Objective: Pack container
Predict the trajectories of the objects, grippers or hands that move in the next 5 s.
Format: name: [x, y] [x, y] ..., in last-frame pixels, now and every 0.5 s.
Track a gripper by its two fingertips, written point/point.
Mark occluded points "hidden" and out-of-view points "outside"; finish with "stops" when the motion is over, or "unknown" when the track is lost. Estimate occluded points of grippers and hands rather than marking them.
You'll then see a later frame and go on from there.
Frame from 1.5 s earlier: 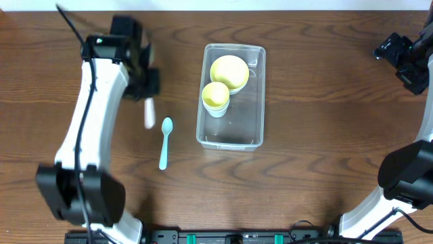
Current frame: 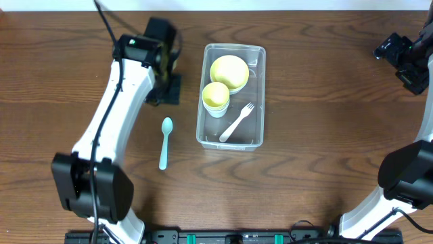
light blue plastic spoon: [165, 142] [164, 142] [163, 142] [166, 91] [207, 68] [236, 88] [245, 104] [239, 117] stops
robot's left gripper: [157, 100]/[175, 101] [156, 139]/[171, 140] [163, 142]/[166, 142] [161, 103]/[163, 103] [235, 75]/[237, 76] [249, 88]/[251, 89] [239, 88]/[257, 98] [169, 47]/[207, 54] [129, 68]/[168, 69] [121, 53]/[161, 52] [75, 48]/[121, 42]

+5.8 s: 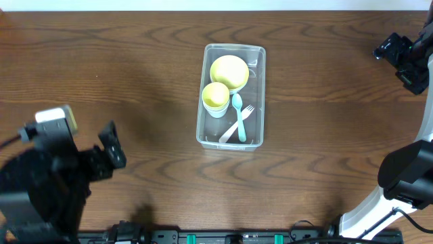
robot's left gripper: [64, 132]/[112, 124] [89, 145]/[129, 137] [95, 153]/[134, 146] [99, 159]/[137, 152] [104, 157]/[140, 151] [109, 153]/[143, 147] [112, 155]/[145, 149] stops
robot's right gripper: [377, 56]/[405, 82] [377, 56]/[405, 82] [377, 56]/[405, 82] [377, 56]/[405, 82] [377, 56]/[405, 82] [377, 56]/[405, 82] [377, 56]/[405, 82] [377, 56]/[405, 82] [377, 56]/[405, 82] [371, 74]/[402, 99] [361, 28]/[411, 29]

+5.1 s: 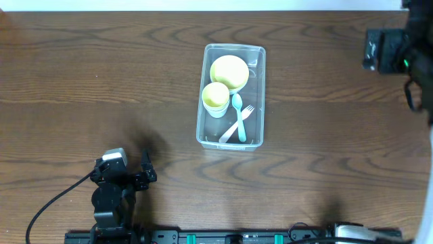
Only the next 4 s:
robot's right gripper: [362, 28]/[417, 25] [344, 67]/[398, 57] [317, 127]/[359, 118] [310, 141]/[349, 133] [307, 142]/[345, 134] stops

